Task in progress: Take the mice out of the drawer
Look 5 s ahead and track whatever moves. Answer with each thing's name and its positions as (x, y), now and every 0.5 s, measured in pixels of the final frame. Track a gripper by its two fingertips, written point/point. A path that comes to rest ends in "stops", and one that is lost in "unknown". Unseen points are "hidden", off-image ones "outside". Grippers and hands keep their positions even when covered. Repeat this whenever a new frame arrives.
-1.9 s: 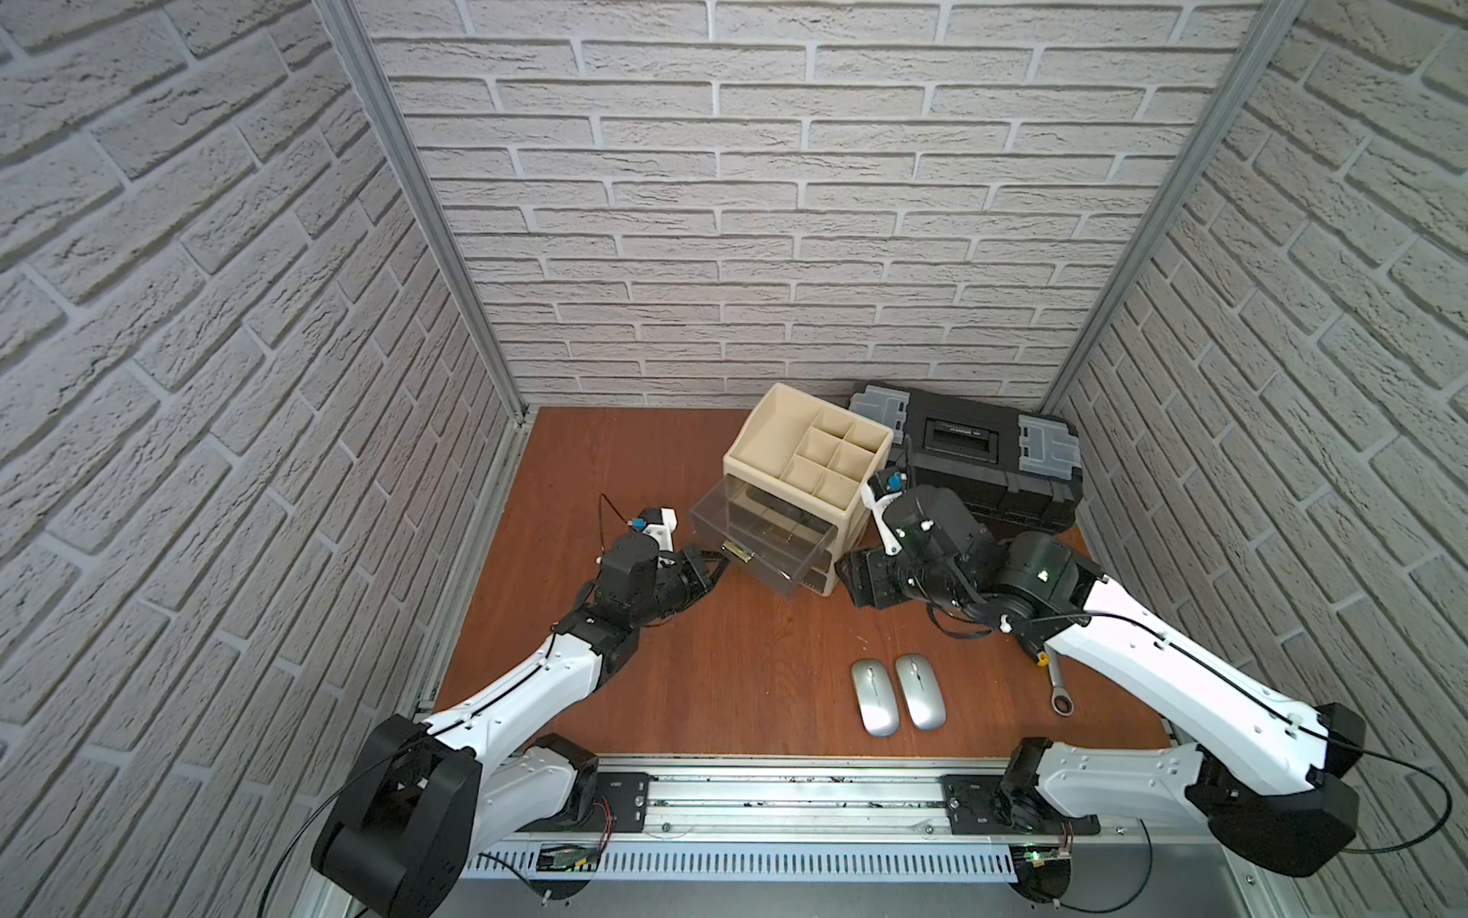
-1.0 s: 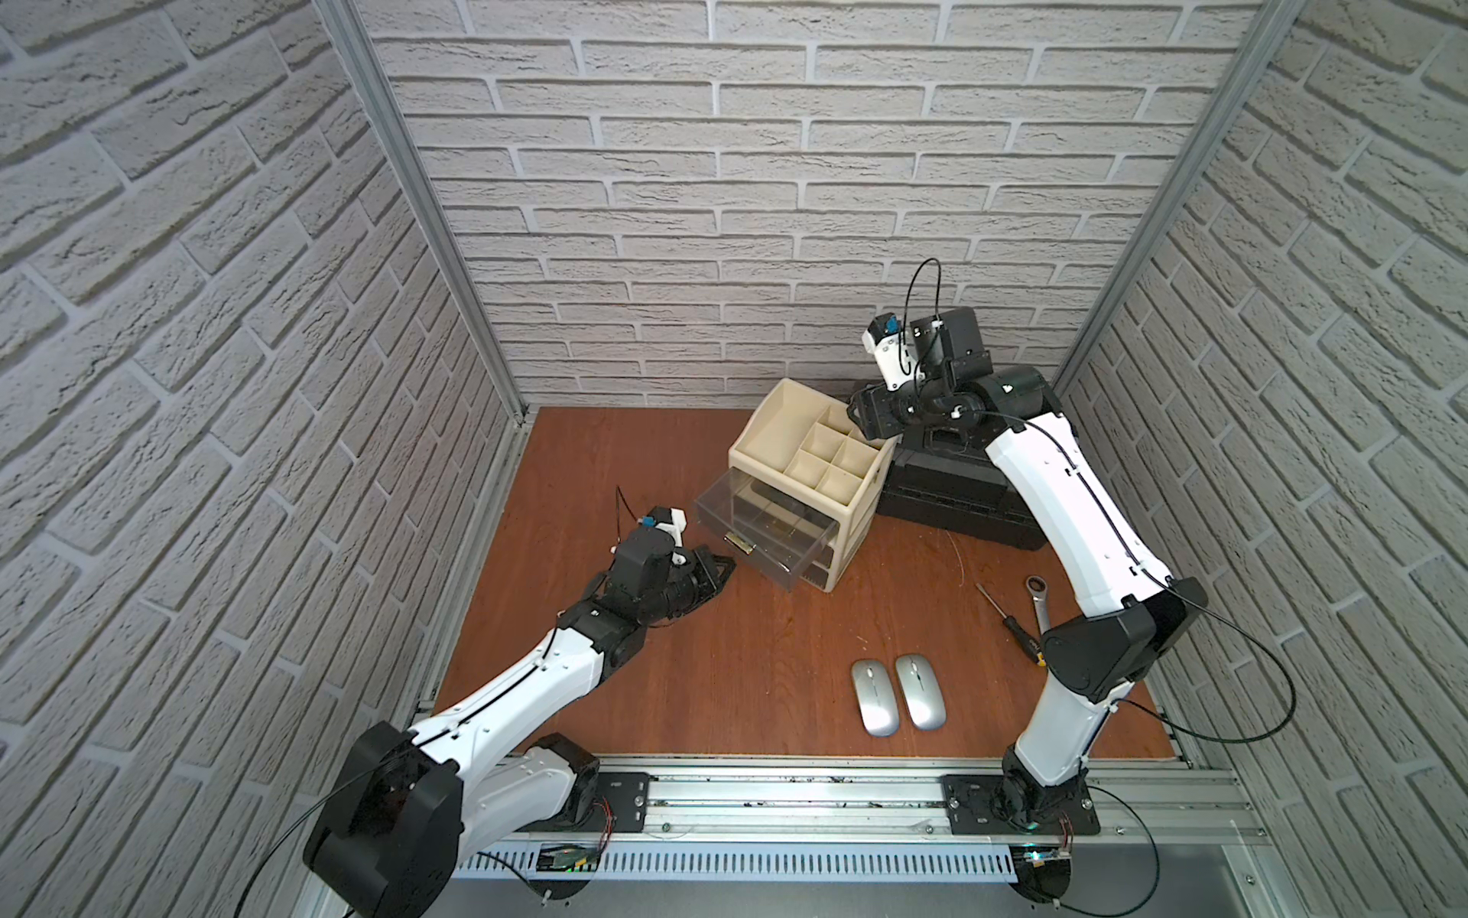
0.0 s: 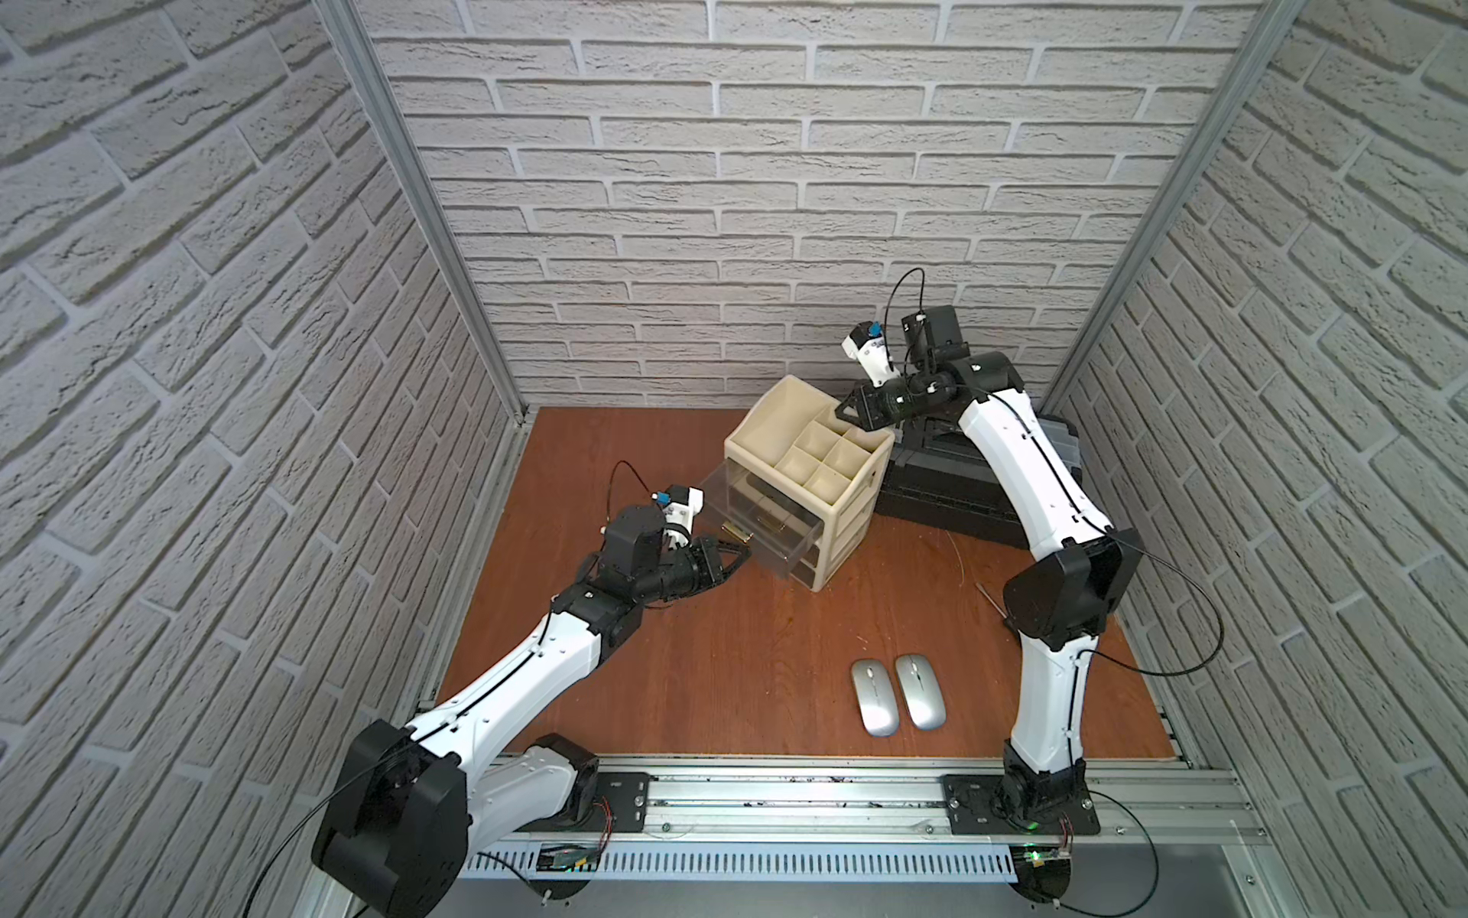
translucent drawer: (771, 521) (785, 511) (795, 505) stops
robot's left gripper: (748, 554)/(750, 553) (766, 531)/(767, 530) (786, 519)/(787, 519) (794, 521)/(796, 520) (720, 537)/(738, 525) (713, 552)/(733, 538) (717, 554)/(736, 540) (745, 540)/(757, 530) (758, 529)/(767, 519) (765, 528)/(772, 518) (771, 522)/(775, 515)
robot's right gripper: (837, 414)/(846, 411) (834, 416)/(841, 413) (835, 416)/(841, 413) (841, 415)/(861, 409) (854, 418)/(877, 408) (818, 471)/(832, 459) (823, 477)/(831, 470) stops

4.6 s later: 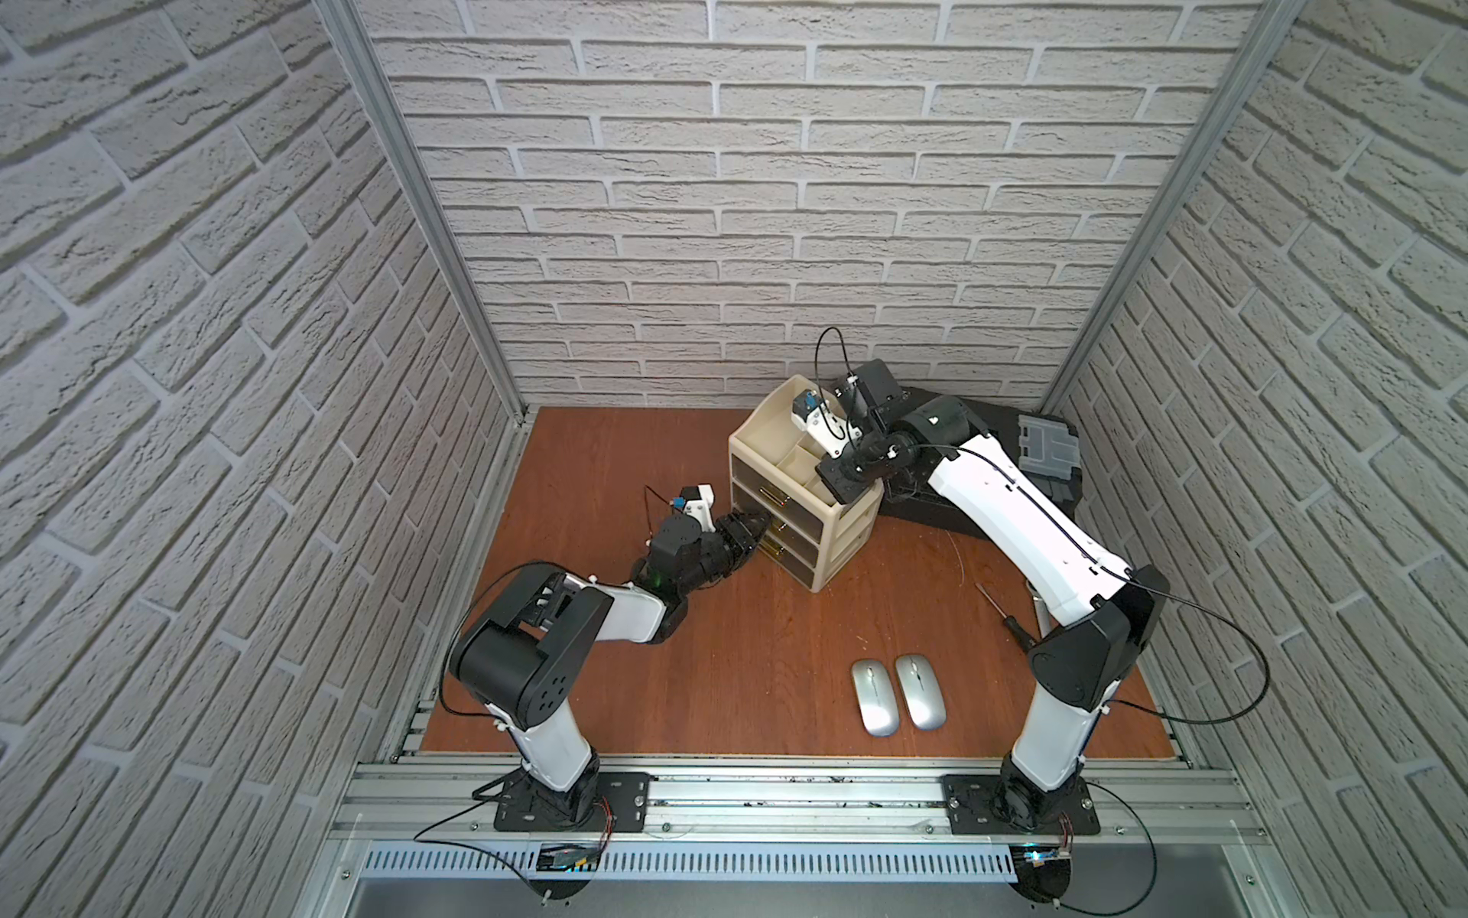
translucent drawer: (798, 523) (798, 523) (798, 523) (780, 530) (759, 539) stops
dark grey mouse: hidden hidden hidden (759, 516) (736, 528) (727, 539) stops
dark grey mouse: hidden hidden hidden (807, 539) (791, 549) (782, 558) stops
robot's left gripper: (766, 527)/(772, 517) (771, 521)/(775, 515) (772, 522)/(774, 517) (753, 536)/(755, 531) (726, 554)/(728, 549) (712, 568)/(714, 564) (709, 567)/(711, 564) (689, 576)/(693, 569) (683, 585)/(688, 576) (692, 574)/(696, 569) (708, 574)/(711, 570)
robot's right gripper: (825, 476)/(827, 474) (826, 476)/(828, 474) (826, 475)/(828, 474) (826, 475)/(828, 474) (826, 475)/(828, 474) (826, 475)/(828, 474) (821, 480)/(832, 471) (817, 462)/(839, 441) (739, 513)/(753, 492) (729, 533)/(740, 517) (728, 551)/(739, 532)

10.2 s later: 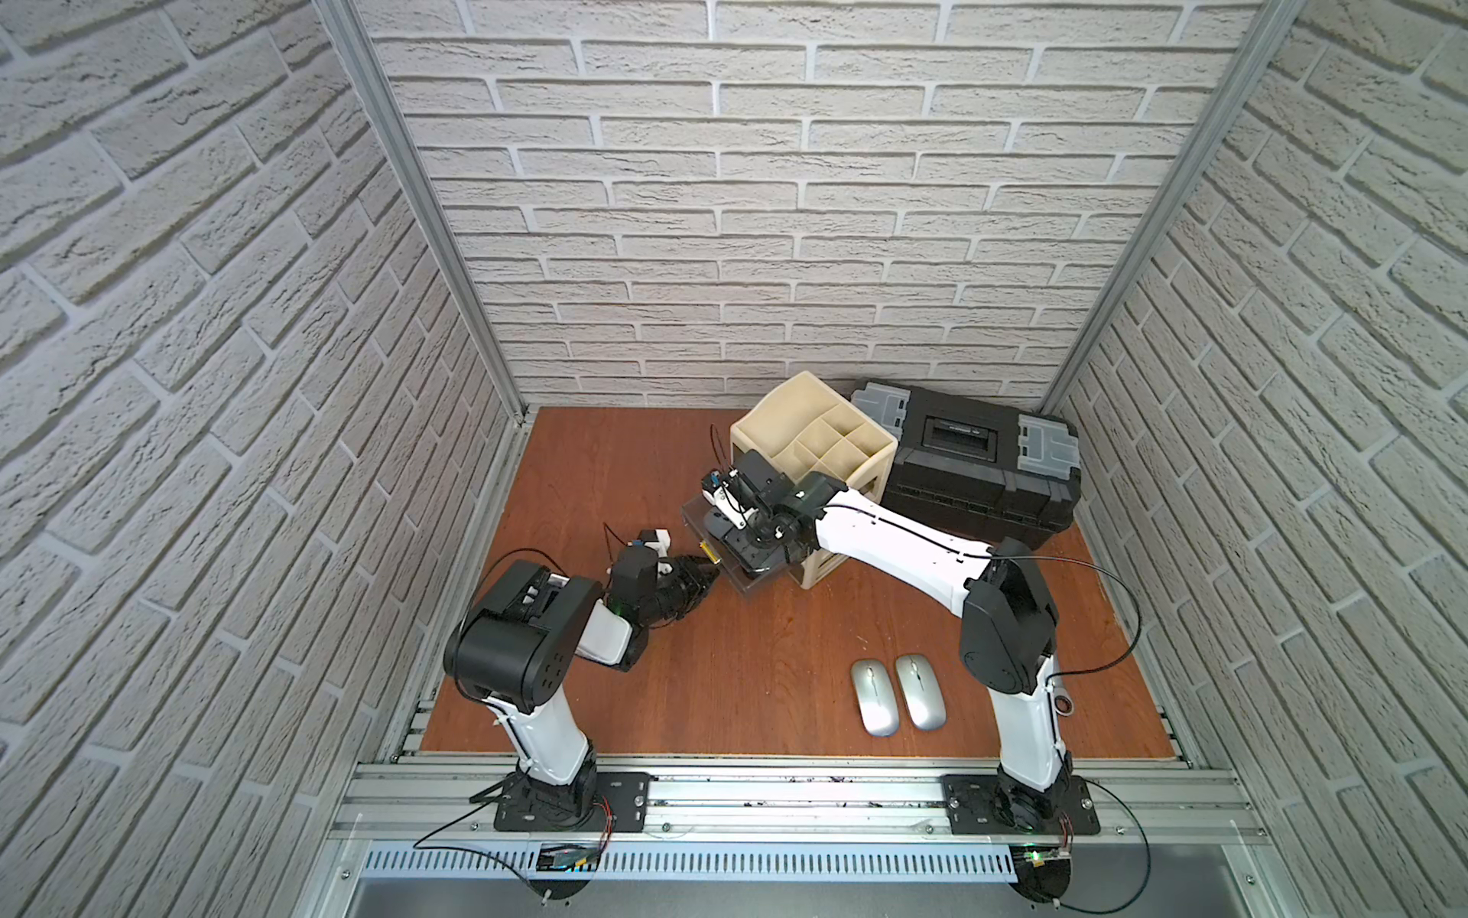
dark grey mouse: (729, 530) (734, 531) (748, 551) (766, 576) hidden hidden hidden hidden hidden (833, 702) (860, 700)
robot's right gripper: (732, 551)/(756, 527) (740, 550)/(765, 526) (751, 579)/(780, 554) (782, 653)/(818, 632) (800, 703)/(837, 689) (818, 718)/(856, 707) (822, 727)/(859, 716) (803, 715)/(850, 697) (780, 700)/(782, 699) (803, 700)/(805, 699) (832, 702)/(834, 702)

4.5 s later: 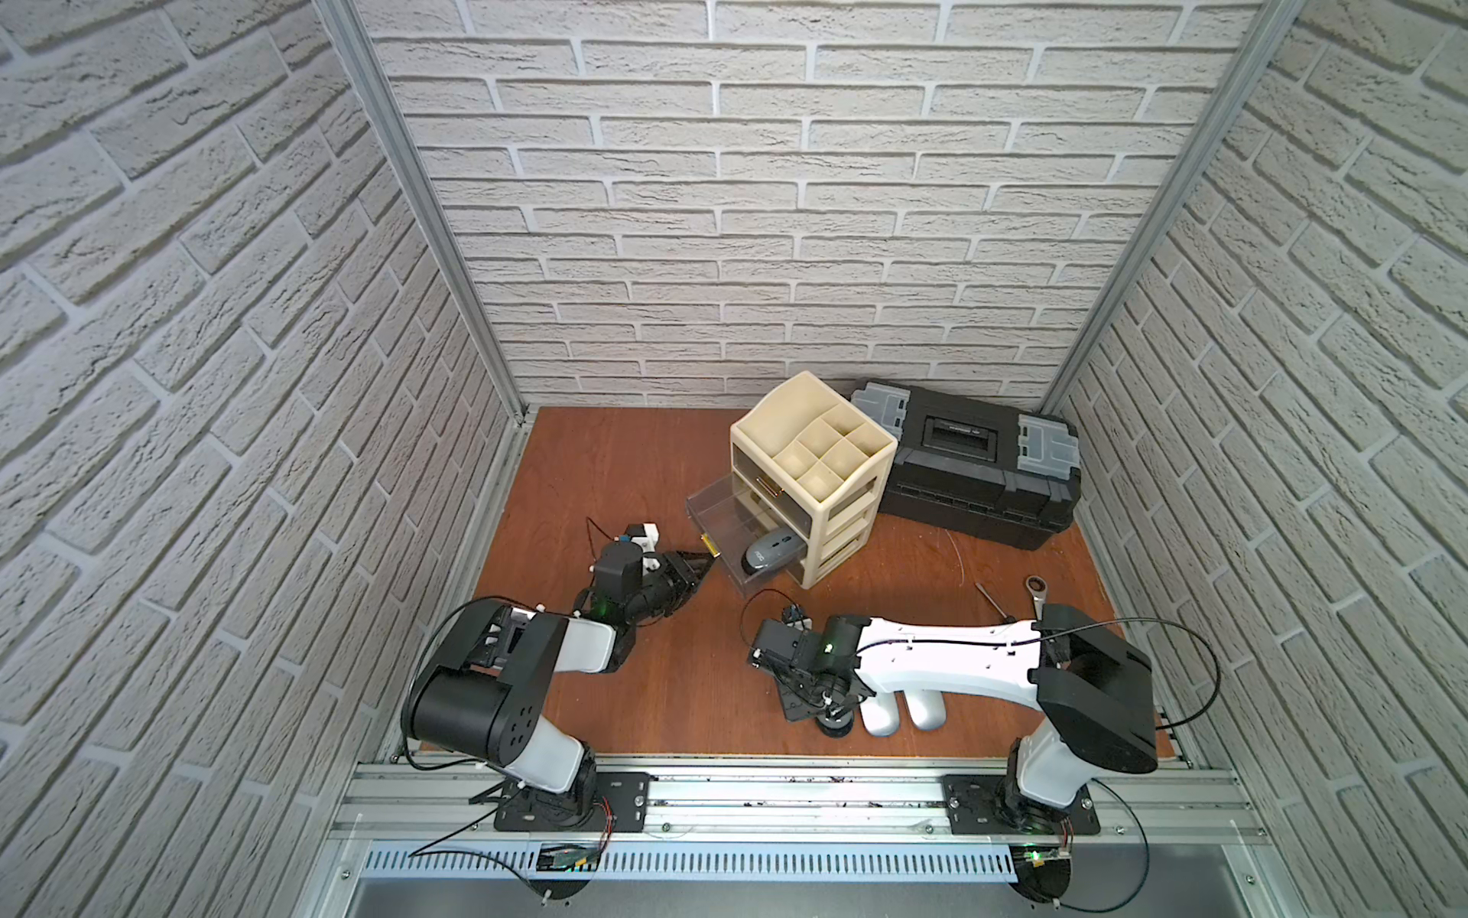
dark grey mouse: (833, 702) (860, 700) stops
silver mouse: (874, 698) (899, 693) stops
robot's right gripper: (803, 700)/(805, 699) (832, 702)/(834, 702) (836, 692)/(837, 691) (772, 588)/(774, 587) (747, 535)/(749, 534) (785, 543)/(787, 541) (788, 543)/(790, 541) (772, 540)/(774, 539) (764, 528)/(766, 527) (779, 545)/(781, 544) (774, 545)/(775, 544)

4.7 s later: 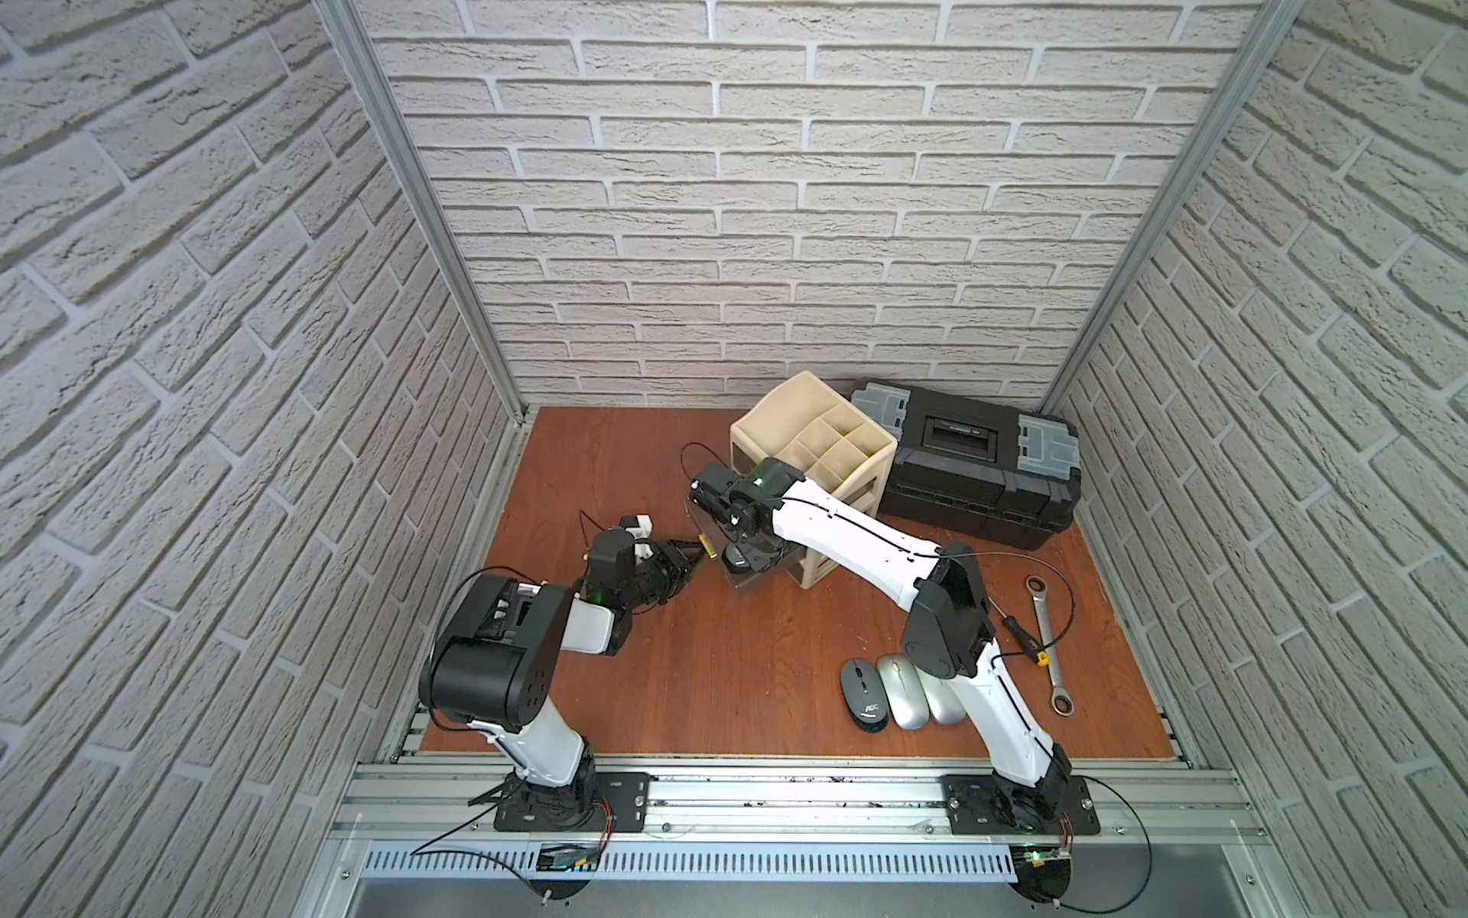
robot's right gripper: (780, 545)/(782, 544) (763, 540)/(765, 540) (753, 533)/(761, 529) (734, 531)/(760, 518) (713, 538)/(742, 523) (716, 537)/(745, 521) (716, 541)/(750, 524) (721, 540)/(755, 525) (721, 539)/(752, 522) (728, 550)/(758, 528) (743, 543)/(776, 520)

